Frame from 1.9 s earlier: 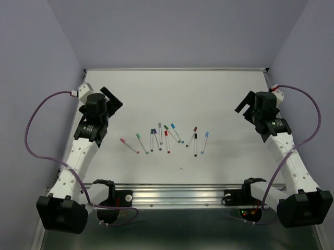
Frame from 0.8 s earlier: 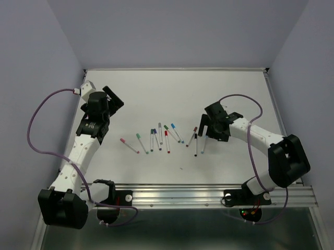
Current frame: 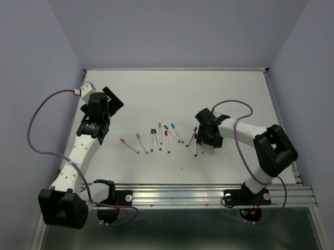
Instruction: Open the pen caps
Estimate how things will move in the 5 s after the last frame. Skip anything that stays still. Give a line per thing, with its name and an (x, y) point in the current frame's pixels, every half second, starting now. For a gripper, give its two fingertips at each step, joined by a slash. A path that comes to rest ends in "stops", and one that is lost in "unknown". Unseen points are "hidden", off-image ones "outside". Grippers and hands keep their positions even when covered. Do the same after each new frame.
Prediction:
white pen with light blue end: (205, 144) (207, 144) (203, 139) (185, 130) (178, 127) (176, 125) (175, 124) (175, 122) (175, 122) (174, 121) (162, 105)
light blue pen cap: hidden hidden (201, 128) (180, 119) (174, 117) hidden hidden hidden (170, 110) hidden hidden
robot's left gripper: (103, 110)/(117, 99) (102, 110)/(116, 99) (111, 108)/(125, 98) (152, 105)/(164, 105) (166, 111)/(176, 111) (170, 111)/(178, 111) (172, 112)/(178, 112) (174, 111)/(176, 111) (174, 110)/(175, 110) (172, 110)/(173, 110) (163, 96)/(165, 96)
robot's right gripper: (201, 144)/(214, 147) (205, 145)/(206, 145) (203, 141)/(204, 141) (183, 131)/(184, 130) (175, 129)/(176, 128) (174, 127)/(175, 126) (173, 125)/(174, 124) (172, 125)/(173, 124) (172, 125)/(173, 124) (170, 124)/(171, 123) (170, 133)/(171, 132)

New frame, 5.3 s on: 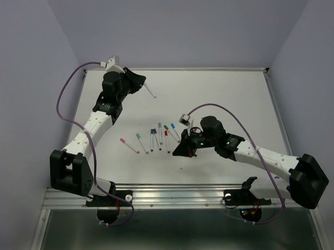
white pen with light blue end: (148, 89) (160, 102) (169, 111) (167, 111) (166, 112) (172, 123) (198, 133) (217, 121) stops
robot's left gripper: (143, 78)/(145, 77) (157, 94)/(159, 94) (165, 99)/(166, 98) (162, 100)/(168, 98) (163, 98)/(165, 97) (157, 96)/(158, 96) (127, 84)/(128, 83) (124, 101)/(126, 101) (122, 108)/(125, 107) (117, 108)/(131, 102) (113, 108)/(127, 100)
robot's right gripper: (172, 154)/(172, 154) (162, 128)/(172, 119) (160, 113)/(163, 111) (159, 114)/(161, 113) (160, 116)/(161, 115) (164, 128)/(165, 127) (191, 128)/(192, 128) (216, 123)/(218, 123) (217, 122)/(225, 123) (212, 113)/(229, 115) (191, 139)/(208, 137)

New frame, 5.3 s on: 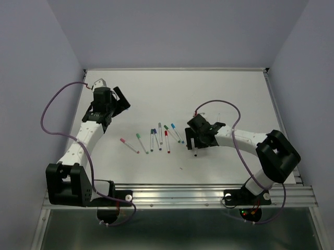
white pen with black end: (196, 146) (196, 146) (198, 145) (193, 138) (180, 130) (172, 126) (171, 132) (166, 162) (191, 147) (216, 133) (225, 128)
black pen cap: hidden hidden hidden (191, 127) (177, 119) (169, 114) (165, 108) (143, 84) (133, 95) (123, 107) (119, 113)
robot's left gripper: (113, 111)/(128, 102) (113, 110)/(127, 101) (114, 109)/(128, 101) (146, 107)/(158, 104) (163, 109)/(173, 108) (170, 110)/(172, 109) (169, 108)/(170, 108) (142, 77)/(143, 77) (124, 95)/(125, 95) (118, 111)/(119, 110) (113, 113)/(123, 107)
robot's right gripper: (190, 146)/(206, 144) (193, 146)/(201, 145) (197, 145)/(197, 145) (189, 131)/(189, 131) (174, 128)/(175, 128) (171, 125)/(171, 125) (170, 125)/(170, 125) (163, 161)/(163, 161) (196, 127)/(196, 127) (227, 125)/(227, 125) (223, 124)/(231, 127)

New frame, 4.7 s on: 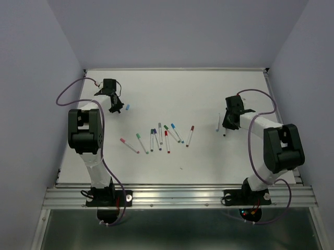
white pen with brown end: (190, 137) (190, 137) (190, 137) (190, 137) (191, 137) (186, 132) (178, 124) (176, 123) (175, 122) (175, 128) (181, 136)
brown pen cap: (193, 128) (193, 128) (193, 128) hidden hidden hidden (173, 112) (170, 112) (170, 111) (169, 112) hidden
robot's left gripper: (117, 110)/(119, 109) (111, 111)/(123, 104) (109, 107)/(122, 98) (111, 110)/(125, 101) (112, 110)/(125, 101) (121, 107)/(134, 100) (154, 106)/(166, 104) (165, 109)/(173, 106) (172, 109)/(173, 108) (171, 111)/(173, 111) (141, 87)/(143, 86)
robot's right gripper: (227, 126)/(228, 127) (222, 121)/(234, 126) (188, 124)/(205, 126) (185, 134)/(197, 135) (189, 136)/(191, 136) (195, 130)/(197, 130) (175, 122)/(177, 121) (172, 122)/(173, 121) (171, 120)/(172, 120) (171, 126)/(172, 125) (175, 159)/(175, 159)

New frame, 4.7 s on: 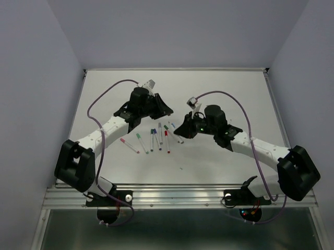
white pen with brown end: (175, 132) (186, 138) (201, 131) (208, 127) (208, 127) (208, 127) (208, 127) hidden hidden hidden (208, 127)
brown pen cap: (169, 113) hidden (135, 109) hidden hidden (137, 108) (137, 108) (137, 108) hidden hidden hidden
white pen with blue end: (178, 134) (178, 134) (178, 134) (178, 134) (178, 134) (178, 134) (178, 134) (180, 134) (180, 132) (177, 129) (171, 124)
blue pen cap: (173, 126) (173, 126) (173, 126) (173, 126) hidden hidden hidden hidden hidden (172, 120) (166, 114)
robot's left gripper: (170, 111)/(172, 110) (137, 90)/(139, 89) (129, 110)/(131, 109) (125, 116)/(132, 113) (122, 114)/(136, 107) (116, 105)/(131, 97) (115, 107)/(130, 99) (115, 108)/(130, 100) (120, 108)/(135, 101) (147, 111)/(159, 107) (160, 111)/(170, 108)
robot's right gripper: (173, 134)/(173, 133) (179, 150)/(180, 150) (204, 126)/(205, 126) (208, 124)/(210, 124) (199, 121)/(211, 121) (176, 130)/(190, 124) (173, 129)/(186, 124) (177, 133)/(185, 130) (182, 133)/(182, 133) (173, 123)/(173, 123) (168, 123)/(168, 123)

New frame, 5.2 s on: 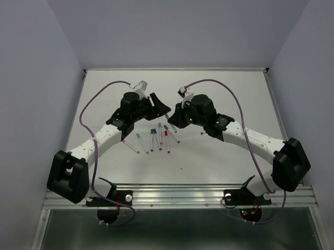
white pen with blue end: (171, 122) (170, 122) (159, 111) (153, 103) (162, 111) (166, 120) (176, 142) (189, 134) (204, 123) (205, 121) (207, 122)
blue pen cap: (165, 111) (165, 111) hidden hidden hidden hidden hidden hidden hidden (130, 122) (130, 122)
robot's left gripper: (163, 111)/(170, 109) (167, 109)/(169, 109) (151, 93)/(152, 92) (149, 91)/(151, 90) (161, 99)/(162, 99) (161, 101)/(163, 100) (137, 88)/(138, 87) (130, 100)/(132, 99) (127, 117)/(130, 116) (124, 120)/(132, 116) (118, 110)/(132, 102)
robot's right gripper: (168, 120)/(168, 120) (167, 122)/(167, 122) (170, 160)/(170, 160) (169, 145)/(172, 143) (161, 118)/(168, 113) (161, 115)/(162, 115) (174, 153)/(175, 153) (190, 132)/(191, 132) (203, 121)/(204, 122) (204, 120)/(206, 120) (201, 117)/(211, 120)

